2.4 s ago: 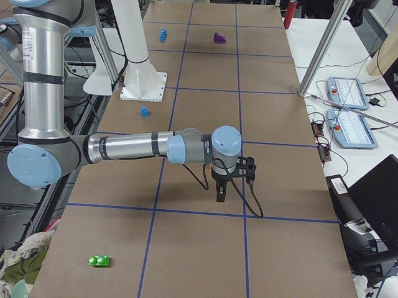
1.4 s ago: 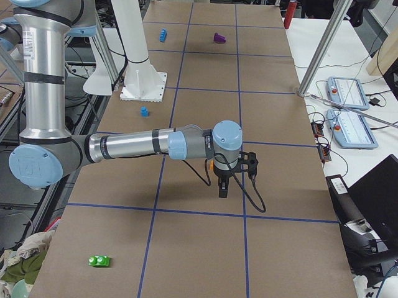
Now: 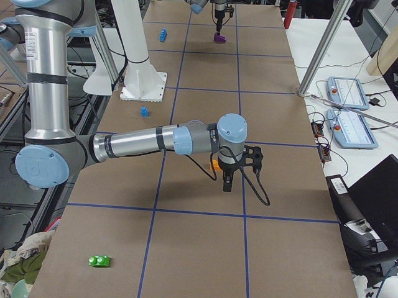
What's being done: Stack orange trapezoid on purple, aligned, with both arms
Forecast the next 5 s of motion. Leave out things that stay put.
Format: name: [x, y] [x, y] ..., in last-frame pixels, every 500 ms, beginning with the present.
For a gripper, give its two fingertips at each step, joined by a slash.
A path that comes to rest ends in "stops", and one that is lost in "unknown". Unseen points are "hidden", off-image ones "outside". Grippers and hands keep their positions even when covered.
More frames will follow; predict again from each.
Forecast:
purple trapezoid block: [220, 39] [222, 38] [224, 38] [226, 38] [228, 52] [230, 67] [232, 82] [231, 85] stops
robot's left gripper: [219, 31]/[217, 38] [218, 37]/[217, 42] [217, 40]/[216, 42] [223, 39]/[222, 41] [229, 48]/[228, 50] [228, 71]/[226, 73] [231, 82]/[228, 84] [230, 86]/[226, 89] [241, 73]/[234, 81] [254, 45]/[249, 51] [257, 18]/[251, 24]
robot's right gripper: [228, 167]/[227, 188] [228, 167]/[227, 188] [228, 167]/[227, 188] [228, 167]/[227, 188] [228, 167]/[227, 188] [228, 166]/[227, 187] [228, 166]/[227, 187] [228, 166]/[227, 187] [230, 159]/[230, 179] [226, 147]/[226, 164] [217, 151]/[216, 167]

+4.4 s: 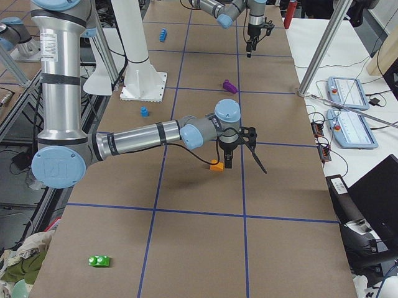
orange trapezoid block: [216, 166] [216, 166] [216, 166] [217, 166] [217, 165] [222, 157] [228, 147] [237, 113] [241, 90] [237, 85] [233, 80]
robot's left gripper: [252, 52]/[247, 59] [257, 23]/[251, 29] [258, 13]/[251, 19] [256, 12]/[250, 19] [256, 13]/[250, 19] [255, 13]/[249, 19] [255, 12]/[249, 18] [252, 6]/[246, 12] [245, 3]/[240, 9] [240, 4]/[235, 10] [240, 4]/[235, 10]
robot's right gripper: [229, 148]/[228, 166] [218, 149]/[218, 165] [214, 157]/[213, 172] [215, 157]/[215, 171] [214, 160]/[214, 171] [215, 163]/[215, 169] [224, 147]/[224, 152] [237, 113]/[236, 118] [239, 81]/[237, 84] [234, 70]/[231, 73] [231, 76]/[228, 78]

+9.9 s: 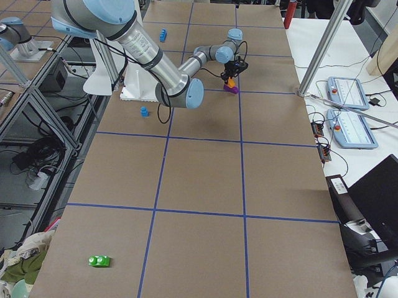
robot's left gripper: [240, 4]/[235, 10] [240, 4]/[235, 10] [240, 4]/[235, 10] [240, 4]/[236, 10] [241, 2]/[237, 8] outside/[237, 4] outside/[229, 1] outside/[227, 0] stops
robot's right gripper: [229, 82]/[226, 84] [229, 82]/[226, 85] [232, 78]/[223, 85] [234, 70]/[225, 78] [232, 80]/[226, 91] [233, 129]/[234, 145] [225, 181]/[229, 202] [219, 193]/[221, 215] [219, 193]/[220, 214] [220, 190]/[221, 212] [217, 181]/[218, 203]

